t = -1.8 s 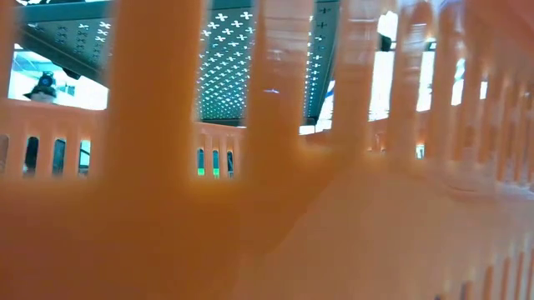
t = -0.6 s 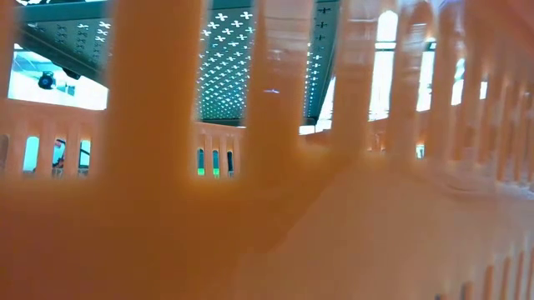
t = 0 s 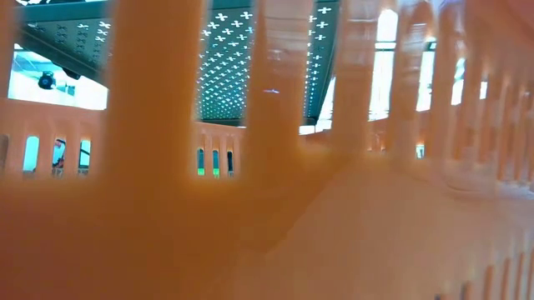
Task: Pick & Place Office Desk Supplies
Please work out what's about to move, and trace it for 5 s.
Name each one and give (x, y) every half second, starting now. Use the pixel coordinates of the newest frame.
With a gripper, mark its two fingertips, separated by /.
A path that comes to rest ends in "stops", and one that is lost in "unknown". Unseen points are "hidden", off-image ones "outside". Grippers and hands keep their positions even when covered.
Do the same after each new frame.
orange slotted plastic basket: (275, 171) (275, 171) (271, 170) (263, 170) (256, 169) (255, 169) (255, 169) (255, 169) (259, 169) (265, 169) (265, 170)
blue rope bundle: hidden hidden hidden hidden (190, 2) (230, 31) (279, 66) (328, 101) (316, 130) (288, 157) hidden
right gripper: outside outside outside outside outside outside outside (355, 67)/(396, 96) (345, 98)/(382, 116) (334, 137)/(363, 142) outside

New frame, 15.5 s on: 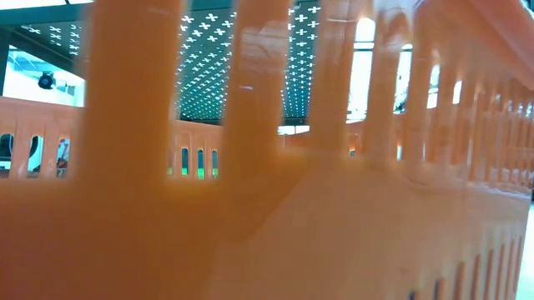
orange slotted plastic basket: (265, 171) (265, 171) (265, 171) (258, 163) (252, 155) (247, 151) (249, 167) (248, 176) (234, 158) (252, 161) (267, 152)
blue rope bundle: hidden hidden hidden hidden hidden (300, 246) hidden hidden (330, 196) (338, 196) hidden
left gripper: outside outside outside outside outside outside outside outside outside (179, 154)/(133, 163) (225, 142)/(179, 154)

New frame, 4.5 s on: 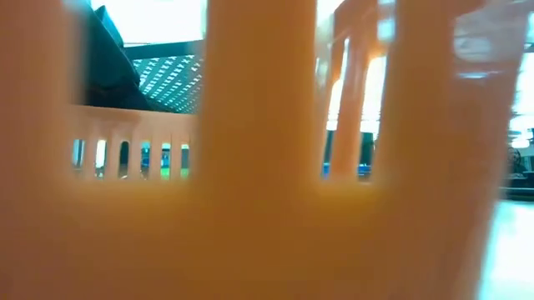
orange slotted plastic basket: (252, 161) (267, 152) (254, 158) (210, 150) (210, 163) stops
blue rope bundle: (338, 196) hidden hidden hidden (296, 196) (294, 198) stops
left gripper: (179, 154)/(133, 163) (225, 142)/(179, 154) (163, 154)/(121, 163) outside outside outside outside outside outside outside outside

